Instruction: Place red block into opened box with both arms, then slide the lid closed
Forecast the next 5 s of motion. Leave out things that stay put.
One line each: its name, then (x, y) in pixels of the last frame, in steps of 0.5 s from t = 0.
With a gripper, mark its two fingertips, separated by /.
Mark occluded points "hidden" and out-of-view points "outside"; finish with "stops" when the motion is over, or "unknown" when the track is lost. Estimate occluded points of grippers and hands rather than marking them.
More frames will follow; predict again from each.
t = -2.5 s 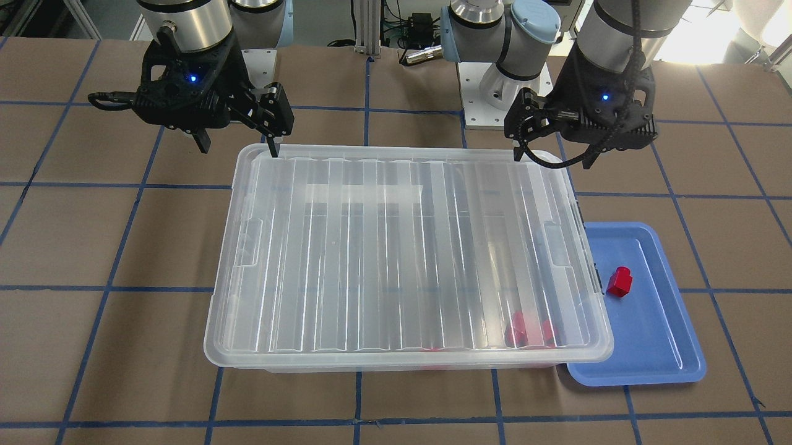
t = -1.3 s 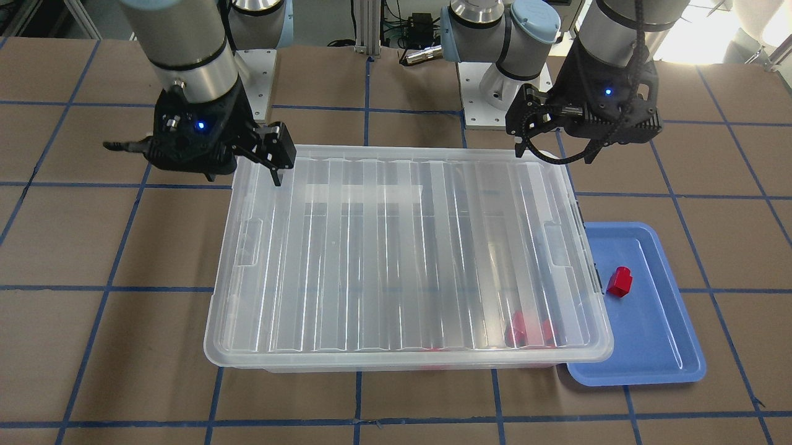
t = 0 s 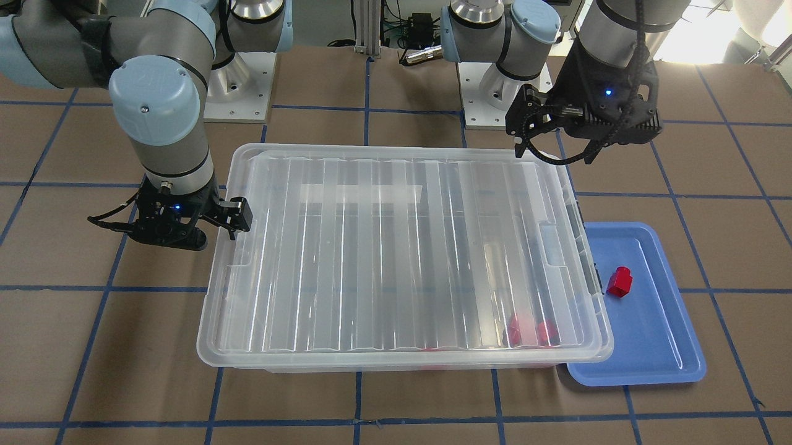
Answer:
clear plastic lid: (398, 252) (357, 251) (315, 250) (281, 250) stops
red block: (620, 282) (620, 282) (620, 282) (620, 282) (620, 282) (620, 282) (625, 282) (638, 281) (652, 281) (610, 260) (560, 236)
robot's left gripper: (582, 160)/(519, 154) (583, 160)/(520, 154) (642, 173)/(584, 173) (692, 209)/(646, 211) (680, 247)/(636, 236) (663, 270)/(622, 254) (650, 282)/(611, 268) (637, 292)/(608, 283) (648, 288)/(632, 282) (654, 249)/(635, 245) (564, 233)/(546, 232)
robot's right gripper: (230, 233)/(174, 226) (188, 234)/(129, 224) (136, 233)/(74, 221) (112, 230)/(50, 219) (111, 229)/(48, 218) (108, 229)/(45, 218) (146, 208)/(86, 200) (213, 169)/(152, 162) (225, 167)/(163, 161) stops

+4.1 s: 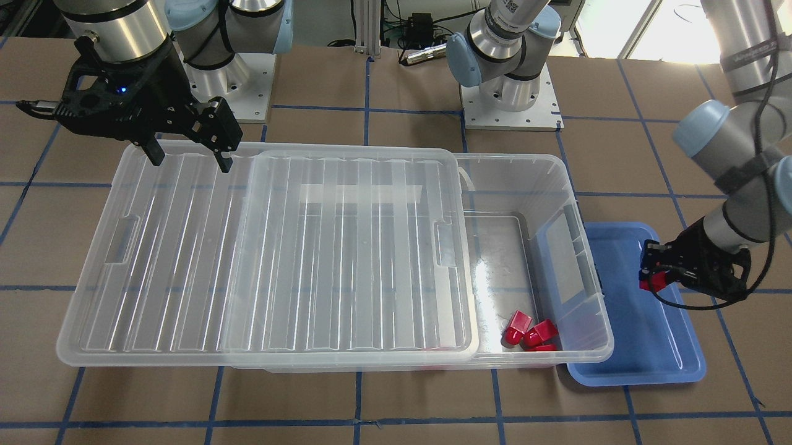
red block: (653, 281) (603, 257) (554, 234) (534, 239) (516, 243) (512, 243) (508, 242) (503, 243) (498, 243) stops
robot's left gripper: (656, 283)/(639, 278) (642, 245)/(623, 241) (557, 233)/(538, 232) (524, 234)/(506, 236) (522, 243)/(505, 244) (520, 241)/(504, 242) (514, 240)/(498, 241) (510, 241)/(494, 242) (508, 245)/(492, 245) (525, 246)/(490, 248) (546, 227)/(497, 228)
robot's right gripper: (225, 167)/(163, 161) (225, 166)/(163, 160) (225, 165)/(163, 158) (224, 165)/(162, 158) (222, 165)/(160, 159) (222, 165)/(160, 159) (222, 165)/(161, 159) (222, 165)/(160, 159) (188, 166)/(123, 159) (114, 162)/(45, 156) (45, 162)/outside

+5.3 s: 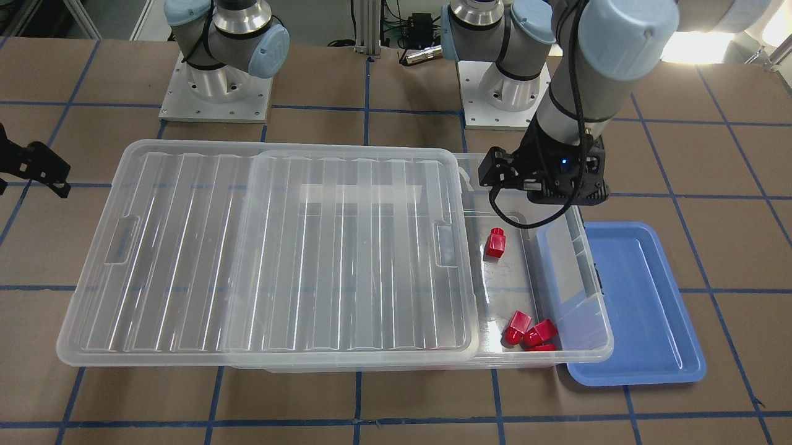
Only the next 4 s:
clear plastic lid: (278, 250) (278, 250) (307, 250) (354, 251) (399, 252) stops
robot's left gripper: (549, 198)/(493, 197) (562, 171)/(502, 164) (579, 164)/(517, 156) (583, 162)/(521, 156) stops
robot's right gripper: (64, 191)/(5, 188) (87, 216)/(34, 211) (122, 223)/(71, 218) (183, 227)/(132, 221) (216, 225)/(165, 220) (211, 225)/(157, 220) (226, 172)/(161, 167) (244, 154)/(177, 149) (240, 154)/(173, 149)

